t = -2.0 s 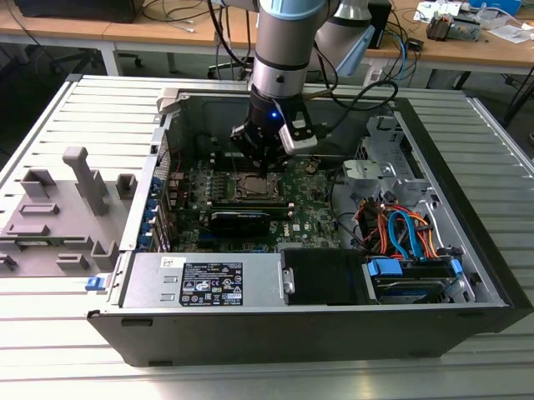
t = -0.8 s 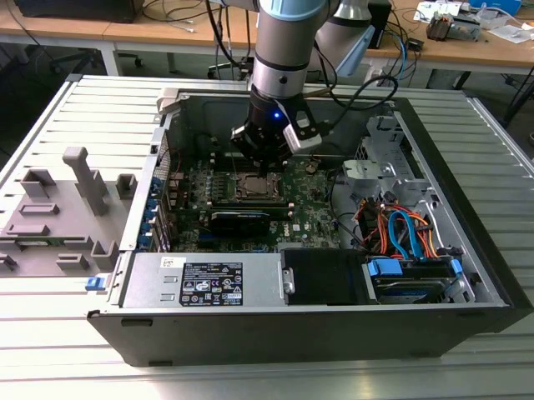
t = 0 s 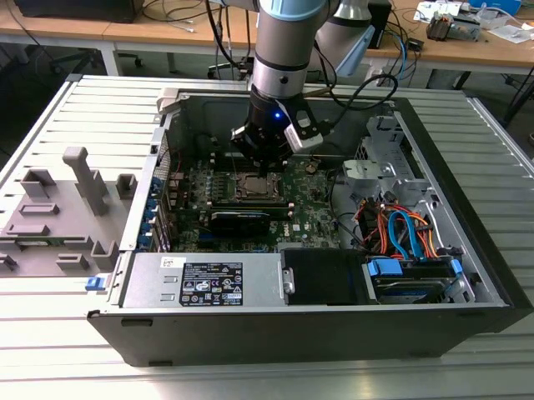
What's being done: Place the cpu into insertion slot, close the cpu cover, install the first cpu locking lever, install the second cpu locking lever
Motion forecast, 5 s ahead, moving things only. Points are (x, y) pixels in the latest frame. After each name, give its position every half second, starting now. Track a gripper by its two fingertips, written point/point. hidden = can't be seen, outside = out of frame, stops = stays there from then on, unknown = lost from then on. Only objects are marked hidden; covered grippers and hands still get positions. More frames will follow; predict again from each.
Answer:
gripper: (264, 175)/(264, 175) (262, 174)/(261, 174) (255, 174)/(255, 174) (249, 174)/(249, 174) (243, 174)/(242, 174) (242, 171)/(241, 171) (239, 167)/(239, 167) (232, 167)/(232, 167) (227, 167)/(227, 167) (227, 164)/(227, 164) (226, 161)/(226, 161)

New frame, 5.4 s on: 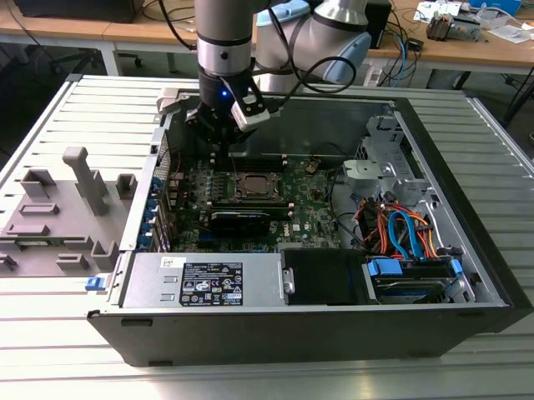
metal CPU locking lever: (234, 164) (234, 164) (234, 164) (234, 164) (240, 164) (247, 165) stops
gripper: (226, 159)/(225, 159) (226, 155)/(226, 155) (226, 154)/(226, 154) (228, 154)/(228, 154) (237, 154)/(236, 154) (244, 160)/(244, 160) (245, 161)/(245, 161) stops

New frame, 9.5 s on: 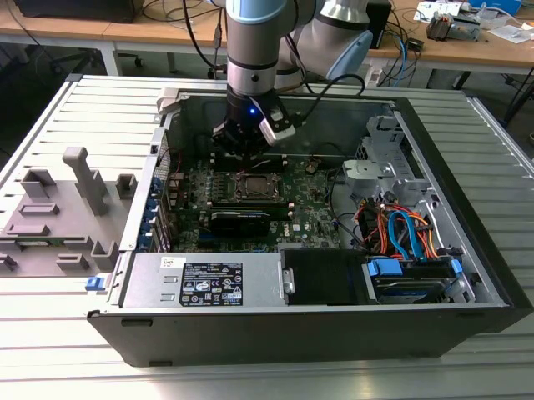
gripper: (247, 168)/(246, 168) (247, 169)/(246, 169) (247, 169)/(247, 169) (247, 170)/(247, 170) (250, 170)/(250, 170) (256, 171)/(256, 171) (261, 171)/(261, 171) (262, 171)/(262, 171) (264, 172)/(263, 172) (265, 173)/(264, 173) (268, 174)/(268, 174)

